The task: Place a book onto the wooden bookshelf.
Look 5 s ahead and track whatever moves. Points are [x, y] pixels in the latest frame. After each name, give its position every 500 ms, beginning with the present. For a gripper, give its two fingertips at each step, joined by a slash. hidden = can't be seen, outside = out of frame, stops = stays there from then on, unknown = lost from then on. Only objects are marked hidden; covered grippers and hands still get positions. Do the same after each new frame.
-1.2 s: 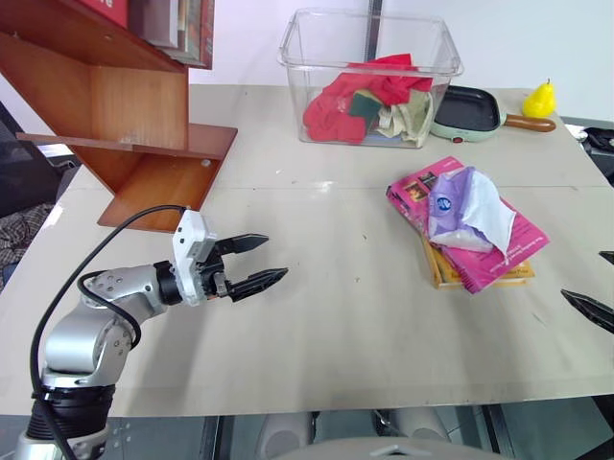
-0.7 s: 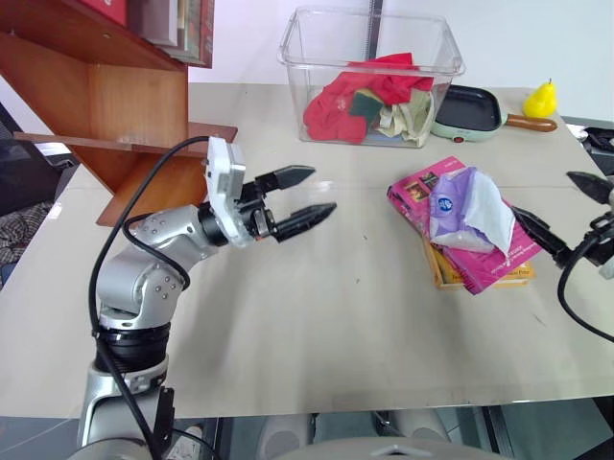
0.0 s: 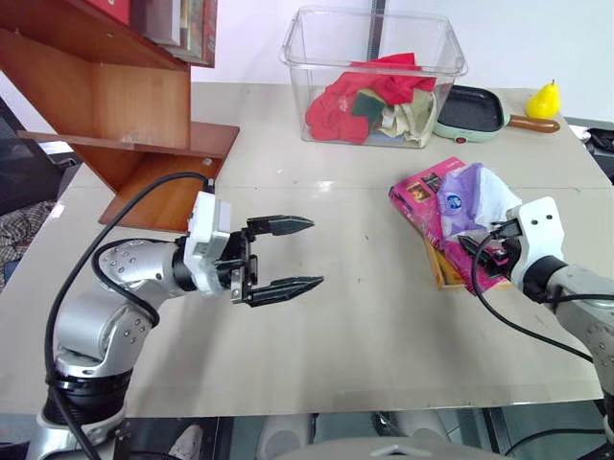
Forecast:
purple and white tissue pack: [478, 205] [580, 178] [596, 227] [592, 255] [592, 255] [592, 255] [592, 255] [594, 257] [598, 261] stops
pink book: [468, 223] [468, 223] [468, 223] [468, 223] [466, 223] [450, 226] [427, 230] [421, 231] [430, 232] [443, 229] [448, 225]
left gripper: [315, 223]/[324, 279] [331, 214]/[342, 271] [344, 214]/[353, 274] [339, 224]/[349, 282] [335, 229]/[352, 286] [327, 232]/[348, 280] [311, 239]/[334, 272] [335, 252]/[355, 257] [380, 255]/[399, 239] [400, 255]/[417, 234] [411, 250]/[428, 228]
right gripper: [458, 237]/[483, 217] [556, 220]/[567, 199] [580, 239]/[593, 225] [531, 226]/[549, 215] [508, 221]/[513, 203] [510, 238]/[513, 212] [502, 254]/[520, 225] [484, 301]/[512, 259] [479, 324]/[515, 277] [486, 324]/[528, 280] [490, 324]/[532, 281]

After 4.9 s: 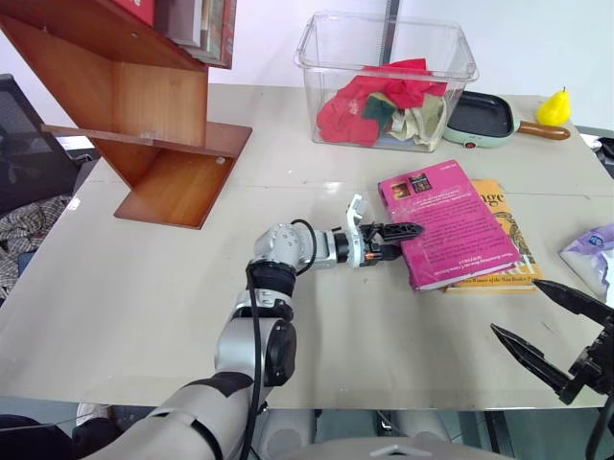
pink book: [448, 225] [447, 225] [444, 222] [425, 190] [409, 163] [383, 109] [357, 56] [234, 57] [151, 89] [116, 128] [107, 130]
left gripper: [407, 251]/[424, 229] [419, 247]/[434, 227] [410, 241]/[422, 229] [393, 214]/[404, 204] [376, 191]/[386, 183] [321, 137]/[330, 142] [265, 84]/[274, 100] [168, 66]/[176, 87] [112, 83]/[116, 102] [83, 107]/[91, 147] [159, 144]/[179, 202]
right gripper: [490, 324]/[531, 281] [490, 321]/[532, 277] [487, 312]/[531, 267] [490, 302]/[534, 253] [488, 288]/[530, 239] [463, 250]/[497, 200] [437, 212]/[464, 162] [431, 211]/[459, 153] [429, 212]/[459, 143] [429, 209]/[455, 141] [435, 220]/[459, 159]

